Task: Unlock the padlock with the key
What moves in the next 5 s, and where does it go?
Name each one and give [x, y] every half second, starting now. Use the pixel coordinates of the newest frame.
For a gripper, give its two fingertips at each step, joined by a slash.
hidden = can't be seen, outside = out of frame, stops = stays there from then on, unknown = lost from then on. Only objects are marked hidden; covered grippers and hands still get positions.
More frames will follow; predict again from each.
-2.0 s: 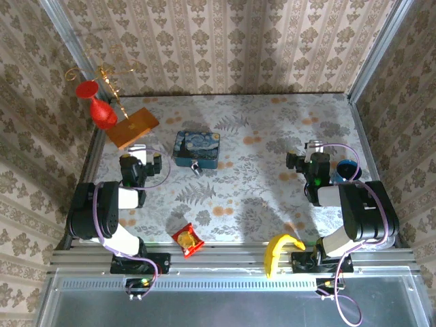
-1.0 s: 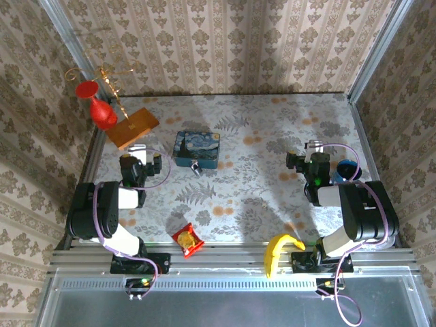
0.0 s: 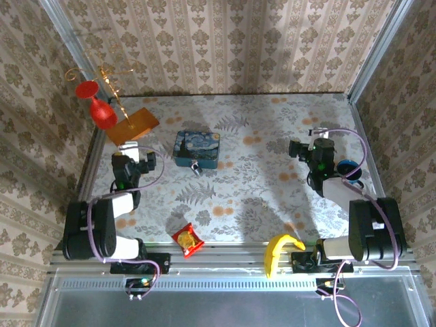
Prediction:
robot's left gripper: [124, 152]/[149, 150] [138, 147]/[160, 142] [165, 152]/[186, 149] [161, 155]/[182, 151] [160, 157]/[181, 152] [159, 159]/[180, 154] [153, 167]/[174, 160] [154, 169]/[175, 162] [155, 170]/[175, 163] [155, 169]/[175, 162] [161, 161]/[179, 151]
robot's right gripper: [296, 141]/[321, 143] [290, 150]/[313, 156] [272, 187]/[292, 190] [264, 207]/[278, 209] [254, 205]/[268, 206] [261, 208]/[273, 209] [264, 208]/[272, 208] [265, 208]/[271, 208] [265, 206]/[269, 206] [268, 205]/[268, 205] [257, 186]/[257, 186]

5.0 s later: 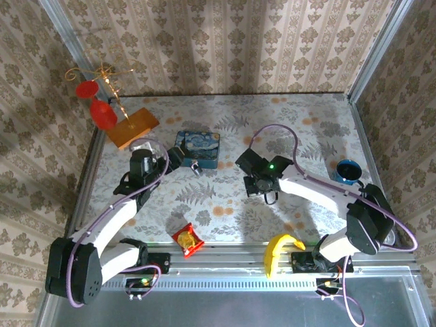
robot's left gripper: [161, 161]/[179, 151] [179, 153]/[193, 148] [209, 153]/[220, 168] [215, 150]/[222, 161] [220, 152]/[222, 156] [221, 155]/[221, 155] [223, 150]/[224, 150] [226, 148]/[226, 148] [225, 148]/[225, 148] [209, 140]/[227, 164] [190, 130]/[205, 137]
robot's right gripper: [257, 187]/[257, 187] [233, 157]/[233, 157] [219, 152]/[219, 152] [220, 154]/[220, 154] [220, 153]/[220, 153] [221, 152]/[227, 151] [239, 147]/[248, 150] [226, 151]/[233, 156] [225, 152]/[225, 152] [233, 145]/[233, 145] [230, 151]/[230, 151]

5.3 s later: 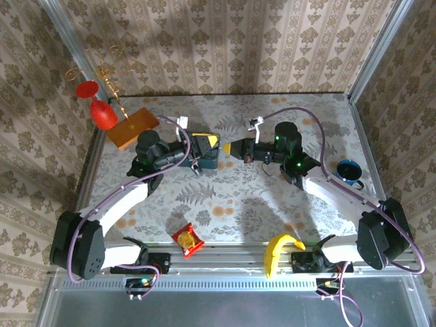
small silver key: [220, 148] [217, 142] [215, 140] [214, 140] [214, 140] [214, 140] [214, 140] [213, 146] [218, 160] stops
robot's left gripper: [212, 136]/[216, 138] [214, 137]/[217, 139] [210, 139]/[212, 140] [211, 137]/[212, 138] [212, 139]/[212, 140] [212, 139]/[213, 139] [212, 139]/[212, 139] [209, 142]/[209, 142] [216, 156]/[216, 156] [216, 160]/[216, 160] [214, 157]/[214, 157]
robot's right gripper: [224, 147]/[224, 147] [219, 141]/[219, 141] [218, 139]/[218, 139] [217, 140]/[217, 140] [216, 139]/[216, 139] [216, 140]/[216, 140] [215, 139]/[215, 139] [222, 142]/[226, 139] [231, 151]/[238, 145] [224, 159]/[229, 153] [221, 163]/[223, 156]

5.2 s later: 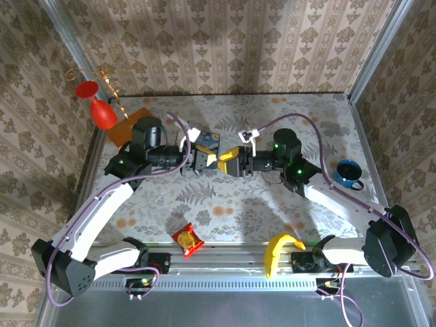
small silver key: [218, 159] [217, 158] [216, 158] [218, 157] [228, 158] [239, 163] [244, 164] stops
blue Starry Night tin box: [196, 149] [196, 149] [196, 149] [196, 149] [196, 149] [196, 149] [196, 149] [198, 142] stops
robot's left gripper: [215, 156]/[215, 157] [213, 155]/[213, 155] [214, 155]/[214, 155] [207, 146]/[212, 152] [180, 146]/[204, 149] [175, 169]/[196, 168] [185, 170]/[205, 169] [195, 158]/[213, 158] [195, 157]/[209, 156] stops
robot's right gripper: [219, 164]/[221, 159] [218, 164]/[219, 160] [216, 162]/[217, 160] [217, 161]/[217, 161] [230, 159]/[230, 159] [244, 172]/[244, 172] [246, 170]/[246, 170] stops

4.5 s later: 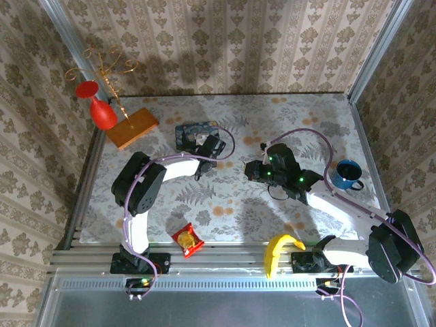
small silver key: [243, 163] [243, 163] [243, 163] [242, 165] [238, 174] [235, 184] [230, 178] [228, 176] [233, 178] [231, 176] [230, 175]
blue Starry Night tin box: [198, 140] [198, 140] [198, 139] [200, 139] [208, 143] [216, 146] stops
robot's left gripper: [196, 156]/[208, 156] [197, 156]/[207, 155] [197, 155]/[206, 154] [200, 154]/[206, 154] [213, 162]/[219, 160] [221, 166]/[227, 164] [224, 167]/[229, 165] stops
robot's right gripper: [246, 168]/[246, 168] [246, 168]/[246, 168] [246, 168]/[246, 168] [245, 170]/[245, 170] [244, 183]/[244, 183] [237, 188]/[237, 188] [233, 183]/[233, 183] [232, 181]/[232, 181] [237, 182]/[237, 182] [235, 179]/[235, 179] [235, 179]/[235, 179]

